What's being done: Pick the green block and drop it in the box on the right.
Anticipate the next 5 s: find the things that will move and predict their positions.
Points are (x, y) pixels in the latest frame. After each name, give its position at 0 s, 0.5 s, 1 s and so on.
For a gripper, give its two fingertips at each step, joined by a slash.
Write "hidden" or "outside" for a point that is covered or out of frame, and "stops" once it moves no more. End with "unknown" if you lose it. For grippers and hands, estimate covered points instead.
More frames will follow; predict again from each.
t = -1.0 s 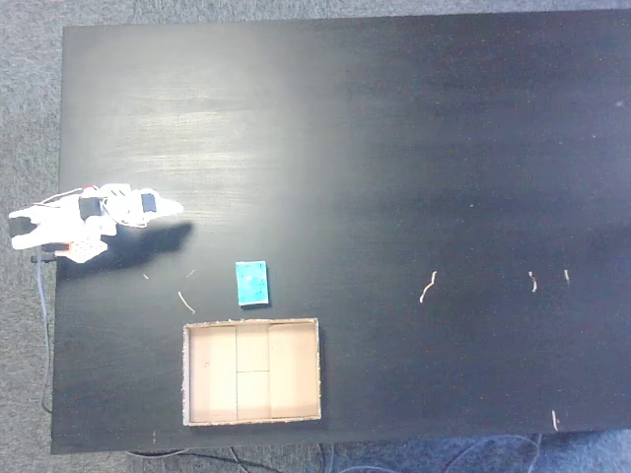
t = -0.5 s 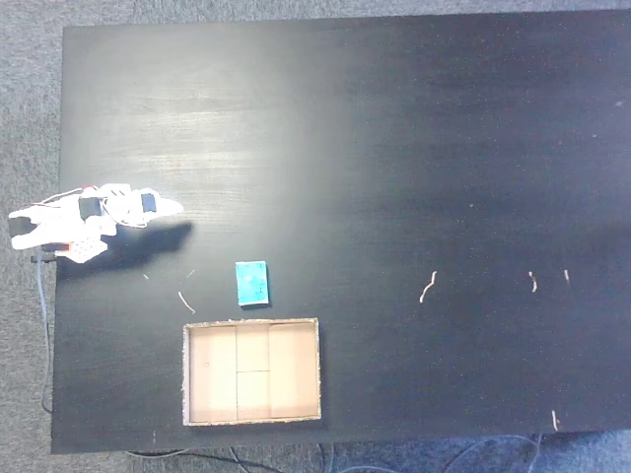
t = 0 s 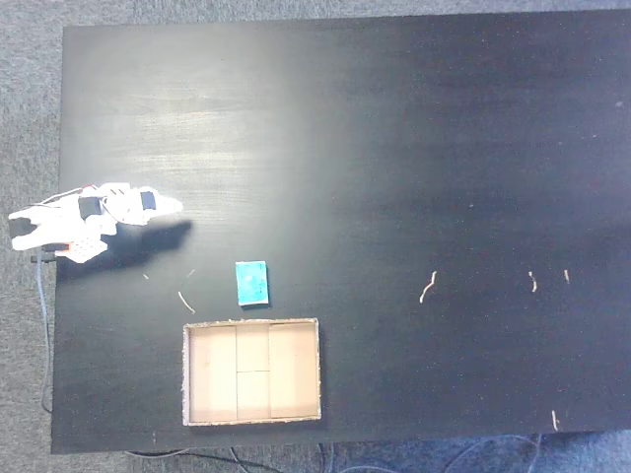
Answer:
green block: (252, 283) (252, 283) (252, 283) (257, 284) (246, 319) (235, 353) (235, 379) stops
gripper: (184, 200)/(184, 200) (191, 264)/(183, 294) (231, 295)/(224, 327) (250, 273)/(249, 290) (245, 275)/(245, 282) (204, 347)/(199, 354) (233, 359)/(218, 382) (224, 219)/(222, 250) (186, 200)/(186, 200) stops

